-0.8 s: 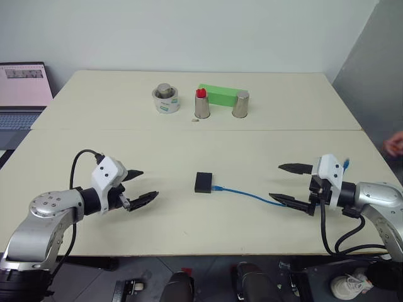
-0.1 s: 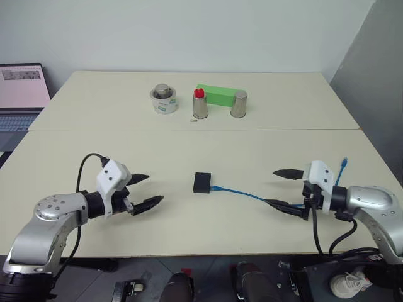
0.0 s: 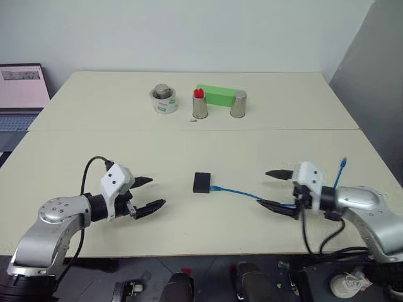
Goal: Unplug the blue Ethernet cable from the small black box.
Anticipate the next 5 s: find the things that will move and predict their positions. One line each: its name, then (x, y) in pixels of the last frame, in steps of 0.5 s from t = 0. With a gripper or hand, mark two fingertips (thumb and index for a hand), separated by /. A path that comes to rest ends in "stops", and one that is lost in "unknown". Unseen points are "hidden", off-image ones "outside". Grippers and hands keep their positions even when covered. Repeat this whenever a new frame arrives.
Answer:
small black box: (203, 182) (203, 182) (203, 181) (196, 174) (192, 171) (192, 172) (196, 176) (205, 182) (207, 185) (207, 189) (198, 182)
blue Ethernet cable: (292, 199) (292, 199) (292, 199) (285, 191) (282, 187) (282, 187) (285, 191) (289, 196) (290, 199) (289, 201) (293, 195)
left gripper: (153, 179)/(166, 201) (167, 184)/(176, 208) (167, 180)/(178, 201) (185, 175)/(192, 188) (192, 174)/(195, 181) (192, 176)/(195, 180) (198, 179)/(200, 184) (206, 185)/(206, 190) (207, 187)/(207, 193) (206, 190)/(206, 196) (197, 183)/(198, 188)
right gripper: (265, 173)/(256, 201) (224, 177)/(218, 201) (216, 184)/(214, 189) (210, 175)/(210, 180) (207, 171)/(208, 176) (207, 172)/(208, 178) (221, 177)/(223, 193) (217, 182)/(215, 196) (216, 185)/(213, 198) (216, 191)/(215, 197) (228, 170)/(223, 178)
human hand: outside (397, 164)/(398, 169) (394, 165)/(395, 172) (393, 167)/(396, 175) (388, 163)/(387, 165) (385, 158)/(379, 157) (389, 160)/(383, 158) (385, 157)/(380, 156) (384, 156)/(379, 155) (385, 157)/(380, 156) (387, 158)/(382, 157)

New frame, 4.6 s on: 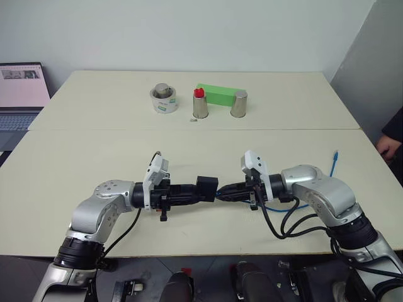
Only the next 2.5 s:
small black box: (207, 189) (196, 180) (185, 171) (168, 153) (155, 147) (151, 150)
blue Ethernet cable: (289, 202) (295, 193) (300, 184) (302, 180) (299, 178) (297, 177)
left gripper: (206, 191)/(206, 196) (195, 181)/(196, 186) (185, 172)/(187, 176) (167, 155)/(172, 158) (146, 153)/(161, 158) (134, 165)/(155, 172)
right gripper: (217, 192)/(215, 197) (230, 165)/(225, 174) (244, 137)/(234, 150) (231, 146)/(223, 167) (222, 157)/(214, 182) (229, 155)/(220, 179)

